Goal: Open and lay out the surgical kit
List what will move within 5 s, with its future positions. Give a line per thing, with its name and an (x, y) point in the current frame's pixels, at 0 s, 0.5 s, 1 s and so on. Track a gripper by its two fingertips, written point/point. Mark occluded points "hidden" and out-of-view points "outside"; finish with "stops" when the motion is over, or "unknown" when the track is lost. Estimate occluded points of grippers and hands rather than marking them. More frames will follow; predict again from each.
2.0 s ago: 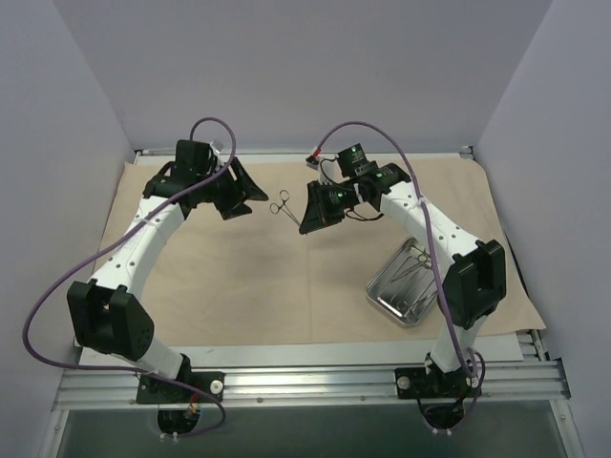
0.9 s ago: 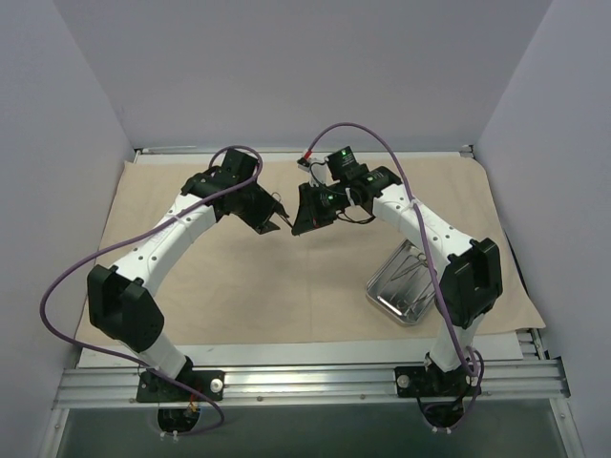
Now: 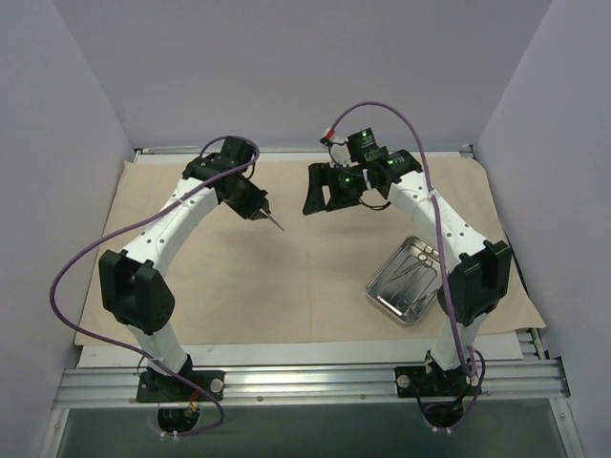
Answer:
steel ring-handled forceps: (264, 213) (198, 201) (198, 201) (199, 204) (201, 206) (202, 208) stops
robot's left gripper: (265, 215)/(267, 213) (200, 204)/(201, 202) (199, 201)/(199, 199) (201, 207)/(201, 205) (202, 208)/(202, 206) (203, 214)/(204, 208) (205, 217)/(208, 203) (235, 213)/(251, 202) (264, 218)/(277, 216) stops
robot's right gripper: (305, 211)/(327, 208) (348, 209)/(373, 208) (361, 202)/(386, 204) (361, 203)/(387, 205) (365, 202)/(390, 204) (365, 202)/(390, 204) (366, 202)/(392, 206) (404, 234)/(426, 242) (419, 258)/(425, 261) (406, 285)/(418, 293) (401, 303)/(411, 310)

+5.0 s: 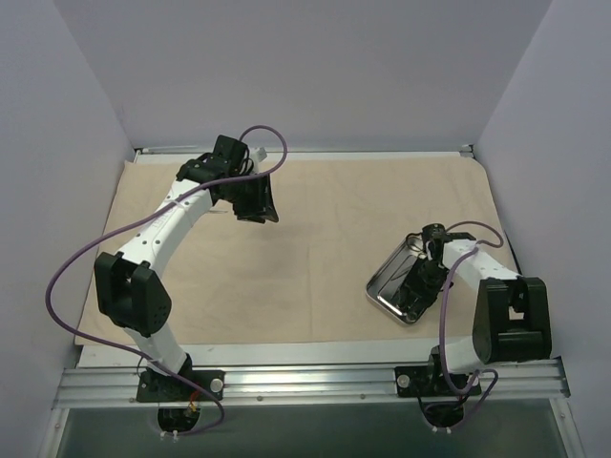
steel ring-handled forceps: (416, 300) hidden (404, 288) (405, 280) (405, 276) (404, 273) (397, 243) (362, 209) (339, 203) (335, 204) (314, 205)
robot's left gripper: (266, 221)/(278, 219) (263, 220)/(275, 218) (262, 220)/(274, 218) (263, 221)/(275, 218) (262, 224)/(274, 221) (261, 225)/(273, 222) (269, 219)/(283, 216) (307, 190)/(321, 186) (317, 203)/(332, 200) (328, 211)/(332, 210) (310, 215)/(310, 215)
robot's right gripper: (401, 303)/(411, 309) (395, 308)/(405, 314) (400, 292)/(408, 295) (405, 278)/(413, 281) (406, 271)/(417, 274) (410, 266)/(414, 267) (414, 246)/(418, 248) (365, 192)/(368, 195) (343, 188)/(347, 190) (339, 188)/(342, 191) (339, 182)/(358, 189)

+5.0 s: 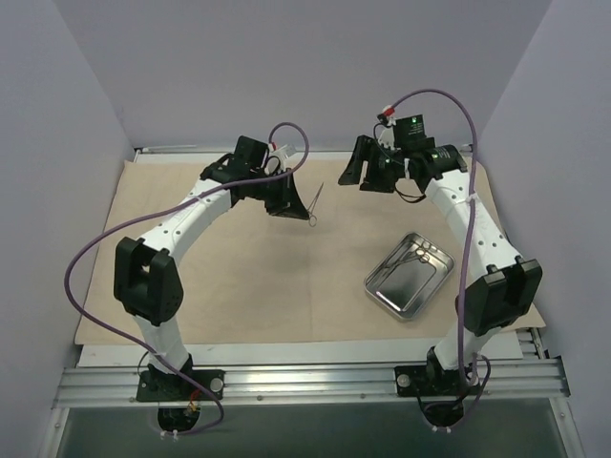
steel ring-handled forceps: (313, 205) (311, 244) (314, 252) (316, 256) (317, 257) (314, 249) (310, 242) (308, 236) (308, 238) (309, 240) (292, 236)
robot's left gripper: (309, 217)/(309, 217) (304, 255)/(304, 255) (306, 262)/(306, 262) (308, 264)/(308, 264) (309, 265)/(309, 265) (310, 266)/(310, 266) (291, 251)/(302, 250) (272, 212)/(291, 228) (287, 217)/(299, 223) (302, 226)/(308, 227) (295, 227)/(295, 227)
robot's right gripper: (339, 183)/(359, 188) (339, 220)/(351, 201) (339, 237)/(340, 213) (332, 245)/(330, 224) (327, 248)/(324, 232) (327, 251)/(325, 242) (330, 247)/(329, 242) (323, 248)/(323, 243) (324, 253)/(324, 248) (326, 251)/(326, 246) (323, 264)/(329, 225)

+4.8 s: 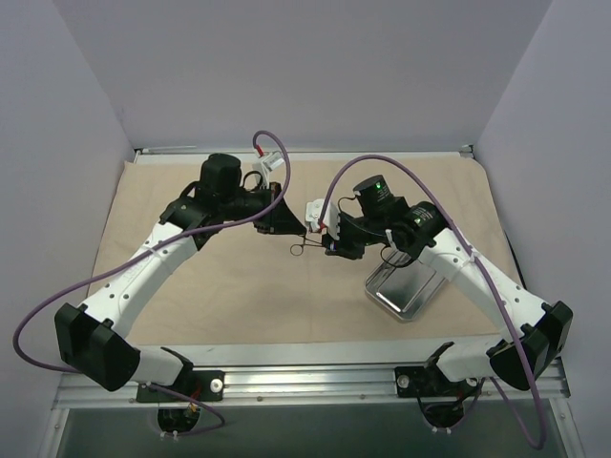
steel ring-handled forceps: (308, 241) (260, 224) (224, 216) (213, 221) (220, 220) (243, 213) (255, 268) (258, 268) (260, 264) (260, 259) (277, 239)
robot's left gripper: (305, 229)/(305, 229) (253, 212)/(253, 212) (213, 206)/(213, 206) (193, 211)/(193, 211) (219, 224)/(219, 224) (228, 209)/(228, 209) (239, 266)/(239, 266) (246, 267)/(246, 267) (249, 264)/(249, 264) (250, 260)/(250, 260) (247, 267)/(251, 232)
robot's right gripper: (326, 252)/(326, 245) (331, 246)/(350, 213) (335, 249)/(357, 219) (340, 246)/(363, 218) (335, 231)/(362, 208) (314, 244)/(339, 217) (292, 257)/(300, 232) (275, 276)/(277, 249) (274, 274)/(275, 256) (278, 267)/(279, 260) (276, 265)/(277, 261)

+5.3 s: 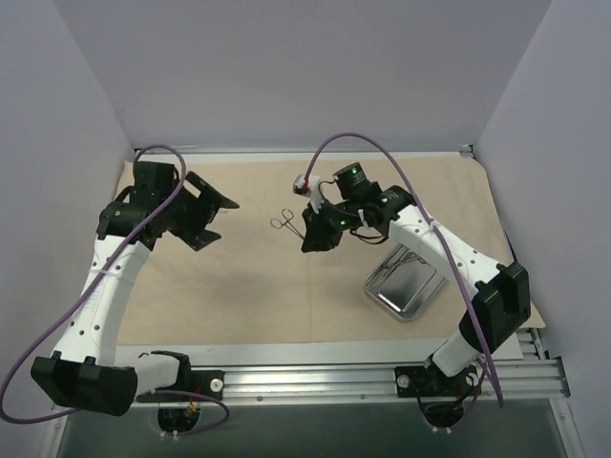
steel ring-handled forceps: (289, 225) (290, 233) (296, 260) (300, 302) hidden hidden hidden hidden (248, 251) (242, 214) (223, 196)
robot's left gripper: (221, 234)/(237, 206) (258, 191)/(282, 208) (279, 248)/(285, 281) (284, 300)/(278, 331) (289, 307)/(283, 328) (289, 315)/(285, 327) (285, 322)/(285, 322) (272, 294)/(272, 294) (263, 247)/(263, 247) (263, 174)/(263, 174) (219, 191)/(219, 191)
robot's right gripper: (301, 250)/(303, 247) (297, 257)/(298, 256) (305, 286)/(307, 286) (300, 328)/(301, 328) (297, 338)/(298, 337) (297, 341)/(297, 341) (295, 341)/(296, 339) (304, 283)/(321, 280) (341, 235)/(374, 231) (323, 237)/(356, 229) (320, 280)/(350, 267)

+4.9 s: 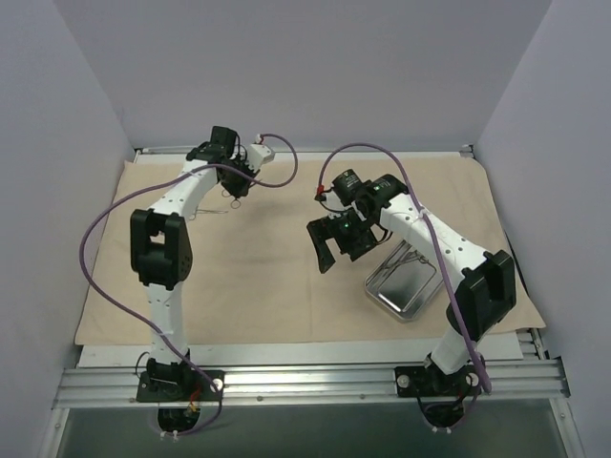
steel ring-handled forceps: (235, 195) (216, 199) (207, 202) (206, 206) (207, 209) (202, 212) (201, 212) (207, 211) stops
robot's left gripper: (245, 193)/(245, 193) (201, 189)/(201, 189) (208, 206)/(208, 206) (208, 208)/(208, 208) (209, 213)/(209, 213) (201, 213)/(201, 213) (202, 214)/(202, 214) (211, 214)/(211, 214) (210, 213)/(210, 213) (209, 209)/(209, 213) (208, 207)/(209, 212)
robot's right gripper: (321, 272)/(351, 259) (318, 284)/(348, 272) (324, 277)/(354, 268) stops

